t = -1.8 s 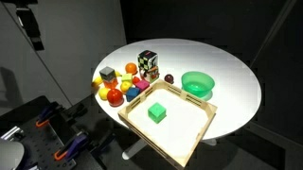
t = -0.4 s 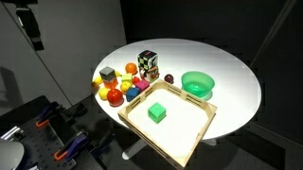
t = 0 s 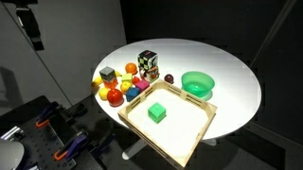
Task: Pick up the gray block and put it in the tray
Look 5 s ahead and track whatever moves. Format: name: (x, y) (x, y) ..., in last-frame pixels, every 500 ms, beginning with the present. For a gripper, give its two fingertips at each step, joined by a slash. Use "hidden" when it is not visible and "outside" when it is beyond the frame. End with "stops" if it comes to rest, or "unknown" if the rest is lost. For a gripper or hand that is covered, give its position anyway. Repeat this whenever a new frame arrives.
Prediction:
gripper: (40, 50)/(37, 44) (40, 51)/(38, 46) (54, 53)/(51, 47) (71, 54)/(67, 49) (81, 55)/(71, 49) (87, 56)/(75, 51) (91, 62)/(77, 55) (91, 62)/(75, 55) (91, 63)/(75, 55) (93, 66)/(77, 58) (106, 65)/(91, 58)

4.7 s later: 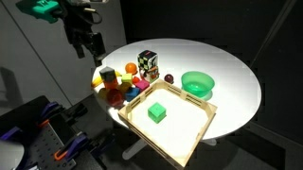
gripper: (98, 66)/(83, 58) (114, 64)/(98, 57) (127, 60)/(111, 54) (128, 55)/(112, 51) (125, 51)/(108, 48) (120, 45)/(102, 44) (119, 46)/(102, 45) (115, 50)/(97, 48) (114, 49)/(98, 48) (114, 52)/(101, 50) (112, 58)/(100, 55)

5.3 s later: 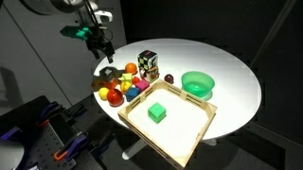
gripper: (111, 62)/(99, 59) (110, 67)/(97, 62) (109, 67)/(96, 62) (110, 68)/(98, 62) (110, 69)/(97, 63) (112, 71)/(99, 66) (112, 72)/(100, 66) (111, 74)/(98, 69) (112, 74)/(99, 69) (113, 75)/(100, 70) (112, 77)/(103, 73)

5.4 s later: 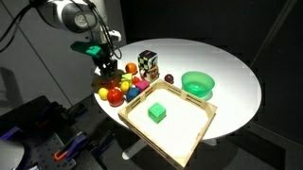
gray block: (108, 74) (109, 71) (111, 66) (113, 64) (118, 73) (125, 82) (132, 90) (135, 95) (137, 104) (139, 114) (141, 115)
gripper: (111, 77)/(104, 74) (113, 72)/(106, 69) (113, 63)/(105, 61) (115, 66)/(108, 63) (121, 74)/(113, 70) (127, 82)/(120, 77) (133, 90)/(126, 84) (138, 98)/(131, 90) (140, 100)/(133, 92) (143, 100)/(131, 87) (142, 95)/(130, 83)

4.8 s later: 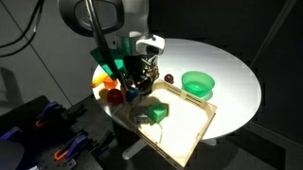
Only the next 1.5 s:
gripper: (142, 99)/(130, 86) (142, 84)/(128, 74) (136, 70)/(121, 61) (129, 66)/(114, 59)

